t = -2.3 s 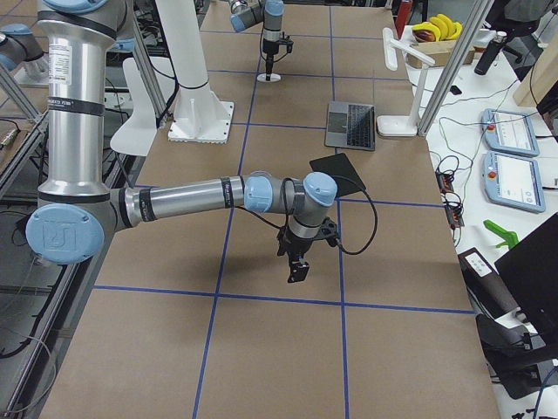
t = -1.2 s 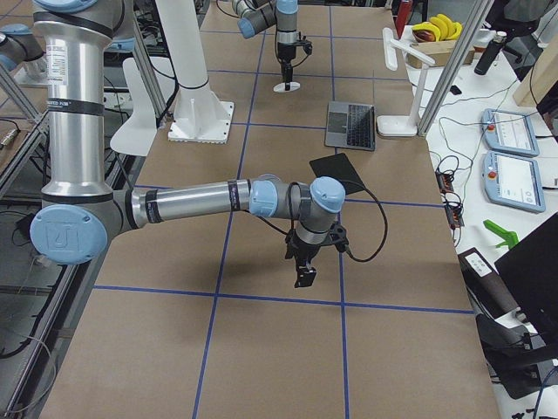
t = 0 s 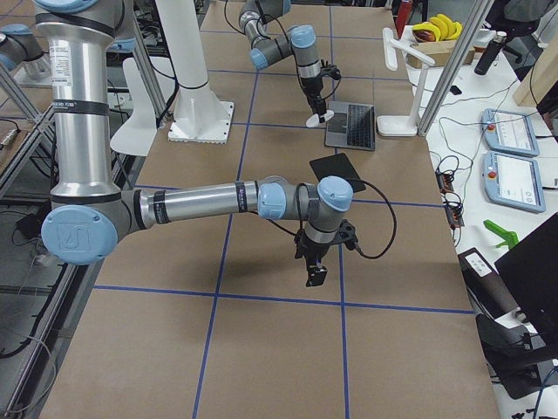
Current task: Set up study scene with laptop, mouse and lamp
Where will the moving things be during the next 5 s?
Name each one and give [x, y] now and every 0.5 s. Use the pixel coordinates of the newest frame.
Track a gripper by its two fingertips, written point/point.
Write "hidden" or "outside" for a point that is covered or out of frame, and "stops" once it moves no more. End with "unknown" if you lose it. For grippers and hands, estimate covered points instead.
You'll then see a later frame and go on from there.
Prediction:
white computer mouse: [320, 119] [326, 130] [324, 136] [322, 142] [323, 144] [325, 144] [325, 153] [324, 163] stops
robot's left gripper: [318, 118]/[323, 123] [323, 128]/[329, 134] [318, 139]/[324, 145] [318, 142]/[324, 148] [321, 141]/[327, 147] [322, 140]/[328, 146] [321, 138]/[329, 146] [322, 138]/[330, 146] [315, 128]/[323, 138] [309, 114]/[314, 124] [313, 84]/[316, 95]

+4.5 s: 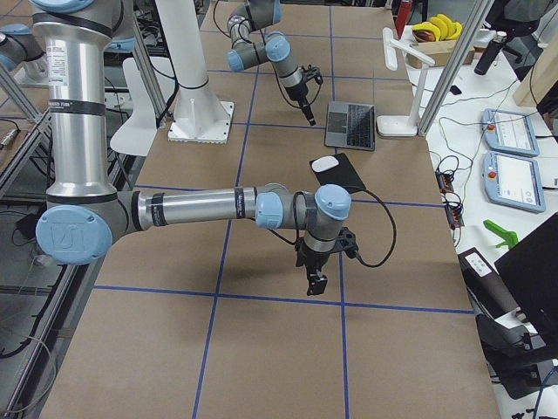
robot's left gripper: [309, 114]/[314, 125] [313, 85]/[316, 96] [322, 66]/[324, 78] [328, 51]/[329, 63] [332, 32]/[331, 43] [330, 13]/[329, 23] outside/[324, 7] outside stops
robot's right gripper: [299, 267]/[310, 293] [302, 263]/[311, 290] [303, 264]/[311, 292] [298, 270]/[305, 298] [297, 273]/[304, 302] [296, 274]/[302, 303] [295, 274]/[302, 303] [294, 276]/[301, 305] [293, 281]/[299, 310] stops

